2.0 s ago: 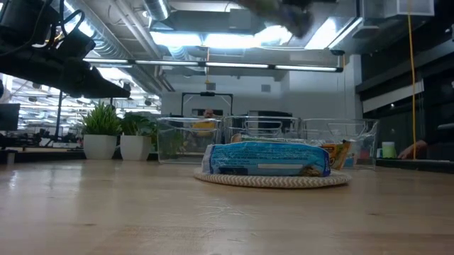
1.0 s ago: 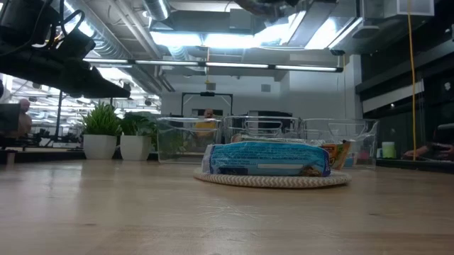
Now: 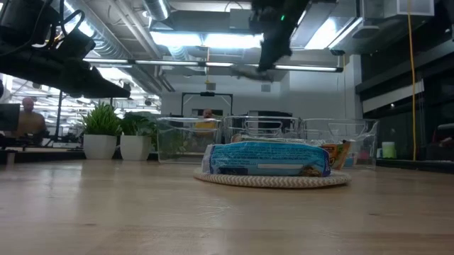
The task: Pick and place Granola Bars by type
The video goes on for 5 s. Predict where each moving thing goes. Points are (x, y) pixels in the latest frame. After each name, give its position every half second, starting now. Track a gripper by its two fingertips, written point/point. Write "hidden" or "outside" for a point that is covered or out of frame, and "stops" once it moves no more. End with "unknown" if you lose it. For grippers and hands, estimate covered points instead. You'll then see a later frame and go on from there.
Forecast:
silver granola bar: (252, 73) (254, 110) (260, 130) hidden hidden hidden hidden hidden hidden hidden hidden
robot's right gripper: (260, 73)/(260, 73) (259, 110)/(259, 110) (262, 131)/(262, 131) (261, 141)/(262, 141) (261, 141)/(263, 141) (260, 106)/(263, 106) (266, 70)/(267, 71) (272, 28)/(271, 33) outside (332, 21)/(322, 31) (350, 95)/(336, 99)

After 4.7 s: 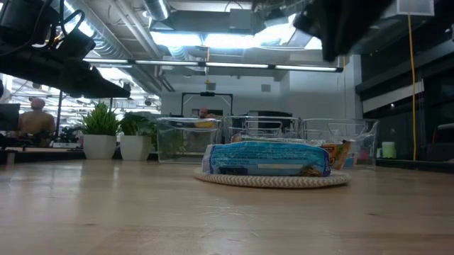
reddish-brown granola bar: hidden hidden hidden hidden hidden hidden hidden hidden (233, 57) (237, 31) (240, 6)
robot's right gripper: (340, 58)/(328, 65) (340, 95)/(321, 99) (341, 109)/(318, 110) (326, 119)/(306, 117) (283, 123)/(271, 117) (279, 155)/(266, 146) (275, 158)/(266, 152) (270, 154)/(270, 154) (253, 74)/(253, 74) outside outside

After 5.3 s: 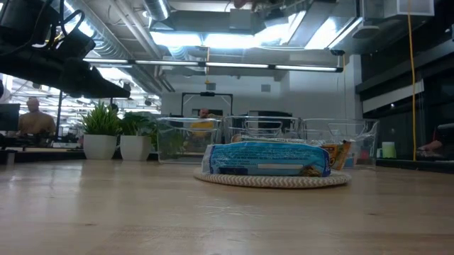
reddish-brown granola bar: (243, 1) (260, 5) (277, 4) (278, 5) (289, 44) (309, 70) (319, 104) (323, 127) (328, 132) hidden hidden
robot's right gripper: outside (275, 9)/(275, 9) (287, 3)/(287, 3) (283, 9)/(283, 9) (301, 45)/(301, 45) (317, 61)/(317, 61) (330, 105)/(330, 105) (329, 122)/(330, 122) (328, 121)/(330, 121) (323, 120)/(327, 119) (307, 116)/(309, 115)

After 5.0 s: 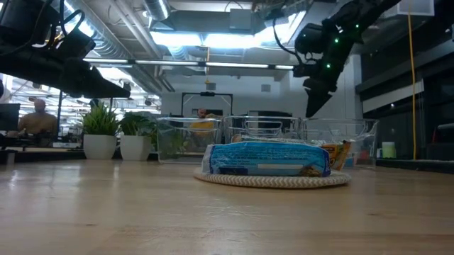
green and orange granola bar: (291, 152) (291, 152) (291, 152) (291, 152) (291, 152) (290, 151) (287, 149) (278, 119) (265, 57) (237, 20) (219, 17)
robot's right gripper: (307, 116)/(309, 115) (293, 95)/(294, 94) (306, 59)/(299, 63) (358, 27)/(337, 40) (350, 111)/(324, 113) (341, 144)/(316, 136) (323, 149)/(314, 145) (316, 126)/(315, 126) (298, 50)/(298, 50) (269, 32)/(269, 32) (249, 19)/(249, 19)

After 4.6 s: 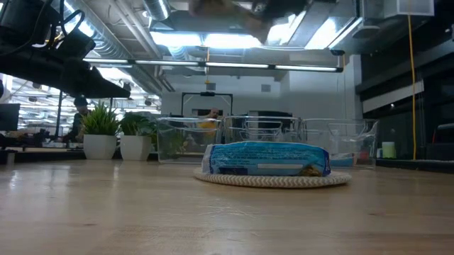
green and orange granola bar: (231, 13) (216, 18) (205, 37) (199, 77) (194, 114) (191, 139) (189, 154) stops
robot's right gripper: (260, 20)/(260, 20) (243, 17)/(243, 17) (225, 42)/(225, 42) (211, 81)/(212, 81) (213, 107)/(213, 107) (212, 107)/(213, 108) (223, 68)/(225, 70) outside (314, 3)/(313, 3) (363, 39)/(362, 39) (369, 57)/(368, 57)

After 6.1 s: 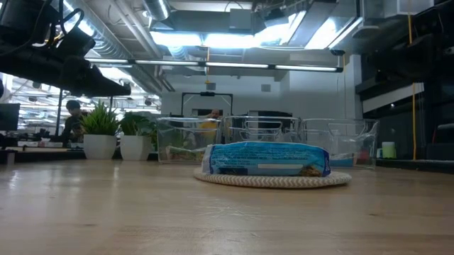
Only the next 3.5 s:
robot's left gripper: (130, 93)/(130, 93) (130, 91)/(130, 91) (139, 46)/(139, 46) (187, 28)/(183, 26) (213, 34)/(200, 36) (234, 85)/(214, 92) (249, 131)/(232, 146) (253, 145)/(243, 154)

